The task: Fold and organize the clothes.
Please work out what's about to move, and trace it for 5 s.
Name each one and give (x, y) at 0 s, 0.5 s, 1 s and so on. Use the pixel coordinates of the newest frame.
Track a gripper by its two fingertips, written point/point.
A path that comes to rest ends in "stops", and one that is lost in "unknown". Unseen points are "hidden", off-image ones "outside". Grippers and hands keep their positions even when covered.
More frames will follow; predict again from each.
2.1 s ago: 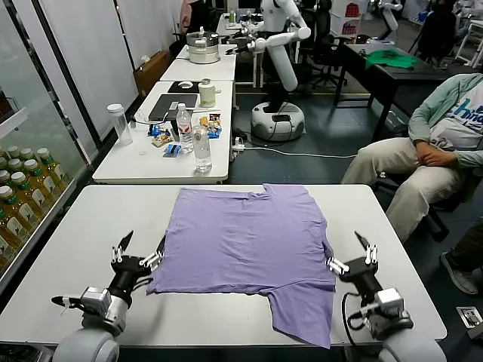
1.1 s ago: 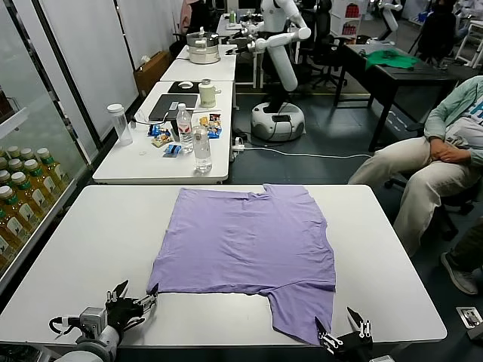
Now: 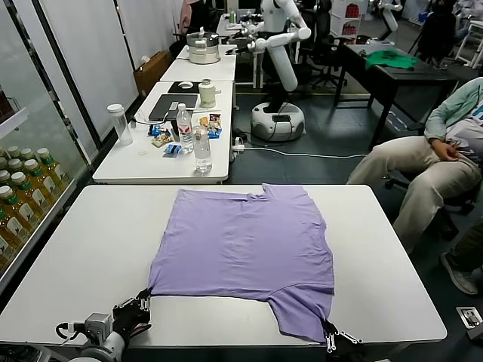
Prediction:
purple T-shirt: (251, 250) (248, 260) (243, 259) (243, 250) (243, 246) (243, 244) (242, 242) (242, 242) (242, 242) (242, 242) (241, 250)
robot's left gripper: (147, 289)/(149, 289) (136, 307)/(138, 307) (134, 294)/(136, 294) (141, 269)/(143, 269) (147, 258)/(148, 258) (148, 251)/(150, 251) (130, 245)/(146, 247) (122, 252)/(152, 254) (130, 272)/(155, 273) (145, 275)/(152, 275) (139, 275)/(141, 275)
robot's right gripper: (325, 319)/(322, 320) (330, 319)/(327, 320) (329, 288)/(327, 289) (327, 274)/(325, 275) (321, 263)/(318, 263) (318, 259)/(314, 260) (330, 256)/(310, 261) (341, 271)/(312, 277) (332, 283)/(311, 286) (322, 286)/(318, 286) (329, 288)/(327, 289)

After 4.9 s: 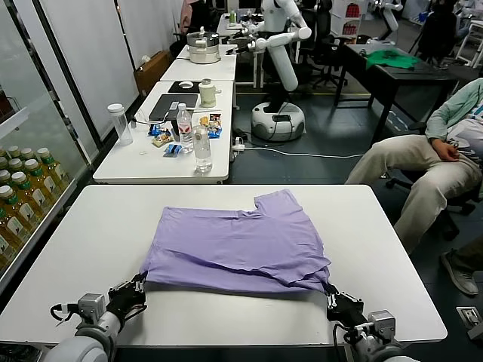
purple T-shirt: (241, 247) (239, 262) (238, 274) (238, 274) (238, 274) (238, 274) (238, 274) (237, 274) (235, 274) (232, 275) (231, 282)
robot's left gripper: (142, 273)/(144, 273) (129, 290)/(132, 290) (114, 275)/(136, 276) (119, 240)/(149, 242) (136, 227)/(162, 230) (140, 223)/(165, 226) (142, 221)/(166, 224) (154, 224)/(165, 225) (154, 221)/(155, 221) (150, 228)/(151, 228) (146, 242)/(147, 242)
robot's right gripper: (328, 285)/(325, 285) (332, 307)/(328, 308) (341, 274)/(317, 279) (325, 221)/(296, 226) (311, 205)/(286, 208) (306, 203)/(282, 204) (302, 206)/(279, 207) (294, 209)/(283, 209) (288, 202)/(287, 202) (299, 209)/(297, 209) (303, 233)/(301, 233)

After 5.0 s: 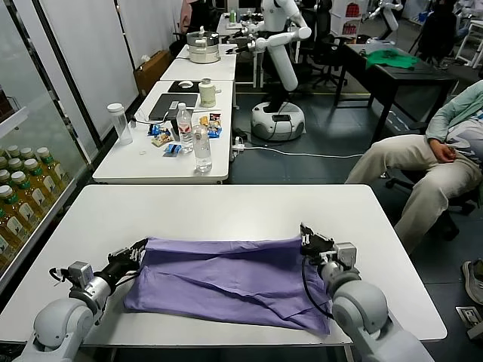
purple T-shirt: (231, 282) (230, 286) (229, 288) (229, 289) (229, 289) (229, 289) (225, 288) (163, 279) (164, 277) (182, 277) (186, 279)
robot's left gripper: (146, 242)/(147, 242) (139, 250)/(140, 251) (135, 262)/(139, 263) (125, 256)/(145, 258) (125, 272)/(154, 271) (134, 275)/(153, 274) (139, 269)/(142, 269) (66, 249)/(68, 249) (107, 239)/(110, 239) (182, 244)/(184, 244) (199, 243)/(213, 242)
robot's right gripper: (303, 233)/(301, 233) (306, 251)/(304, 252) (310, 266)/(305, 267) (324, 272)/(300, 278) (329, 275)/(297, 283) (328, 274)/(296, 282) (327, 273)/(295, 280) (329, 264)/(297, 272) (333, 264)/(300, 272) (336, 263)/(303, 270) (334, 261)/(302, 268)

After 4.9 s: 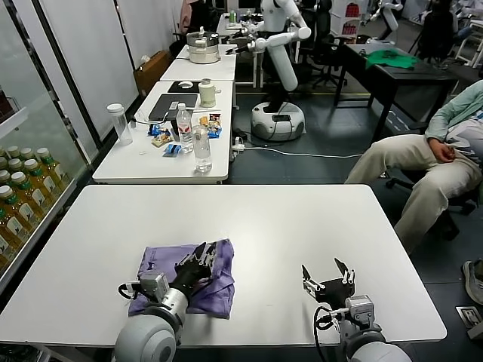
purple T-shirt: (186, 279) (186, 279) (186, 279) (186, 279) (121, 269) (115, 267) (183, 283) (195, 287) (195, 287) (195, 286) (243, 276)
robot's left gripper: (204, 245)/(214, 245) (136, 261)/(165, 257) (127, 275)/(154, 271) (144, 278)/(153, 276) (78, 250)/(81, 250) (113, 241)/(116, 241) (201, 232)/(217, 235) (98, 214)/(136, 217) (72, 213)/(113, 215) (69, 215)/(110, 218) (77, 218)/(117, 220)
robot's right gripper: (334, 261)/(302, 268) (333, 262)/(301, 269) (335, 265)/(303, 272) (334, 264)/(302, 271) (335, 265)/(303, 271) (338, 266)/(306, 273) (339, 263)/(307, 269) (296, 266)/(266, 275) (258, 287)/(232, 294) (240, 290)/(232, 292) (285, 258)/(283, 258)

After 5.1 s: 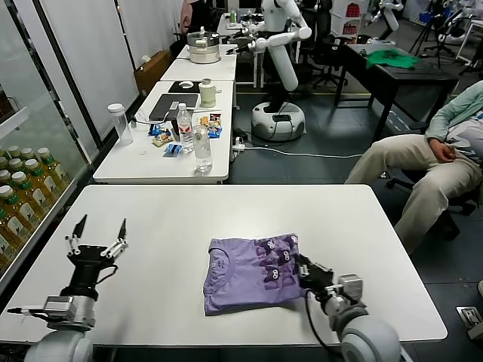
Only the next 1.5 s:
robot's left gripper: (84, 218)/(123, 222) (112, 219)/(148, 225) (123, 216)/(159, 222) (130, 213)/(166, 219)
robot's right gripper: (297, 256)/(294, 257) (351, 237)/(328, 240) (381, 216)/(347, 223) (380, 212)/(347, 219)

